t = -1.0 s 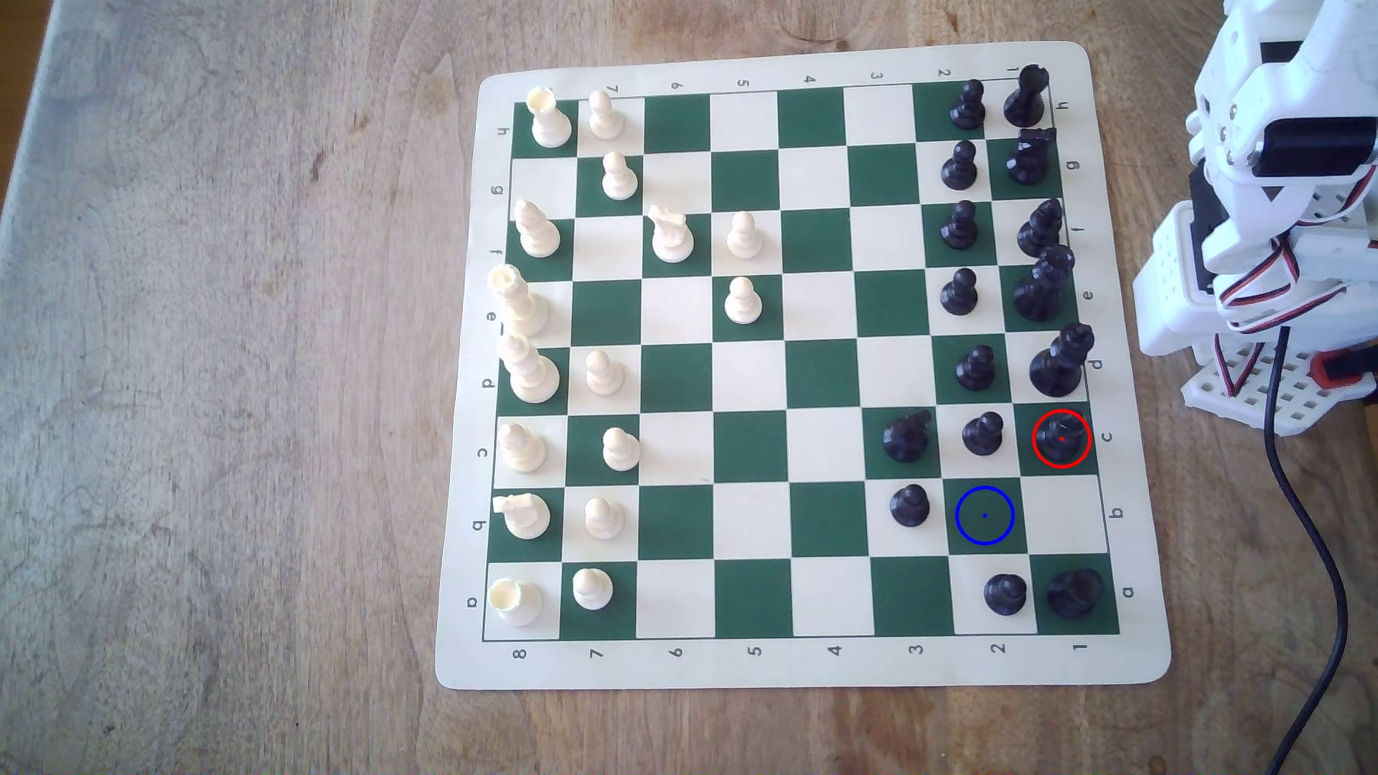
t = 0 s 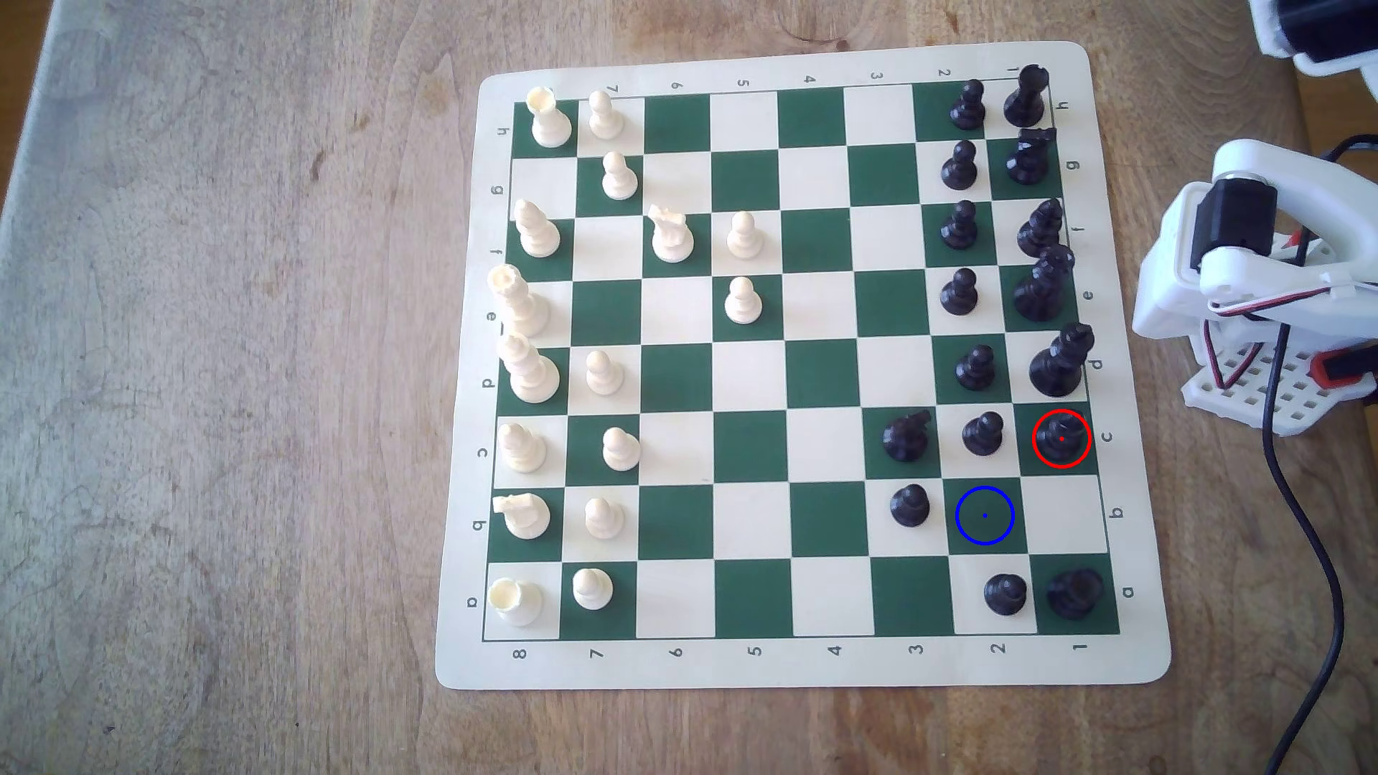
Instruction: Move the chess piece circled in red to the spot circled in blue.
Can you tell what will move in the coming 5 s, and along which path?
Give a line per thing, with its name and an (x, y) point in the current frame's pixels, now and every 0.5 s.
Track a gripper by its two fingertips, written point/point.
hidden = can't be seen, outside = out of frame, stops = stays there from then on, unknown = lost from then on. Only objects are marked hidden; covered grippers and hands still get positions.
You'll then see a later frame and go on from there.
gripper: outside (1032, 169)/(1033, 169) (1063, 266)/(1067, 273) (1094, 354)/(1105, 364) (1076, 374)/(1102, 402) (1061, 394)/(1086, 422) (1048, 409)/(1071, 435) (1049, 414)/(1071, 439) stops

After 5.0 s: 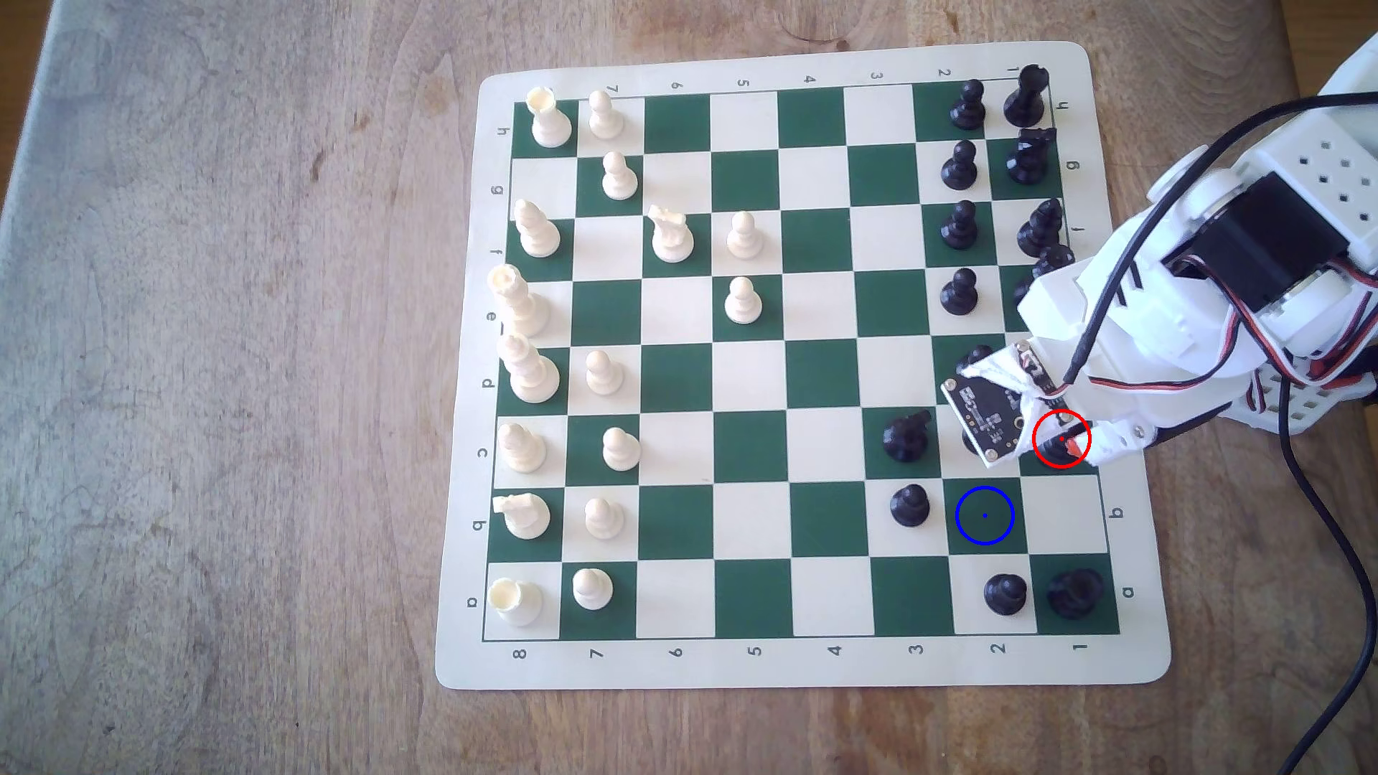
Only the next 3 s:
black chess bishop: (1061, 435) (1036, 461) (1010, 488) (984, 515) stops
gripper: (1053, 423)/(1065, 436) (1000, 473)/(1010, 486) (974, 499)/(984, 512) (976, 502)/(986, 514) (978, 503)/(988, 515) (987, 497)/(1021, 536) (1001, 485)/(1044, 534)

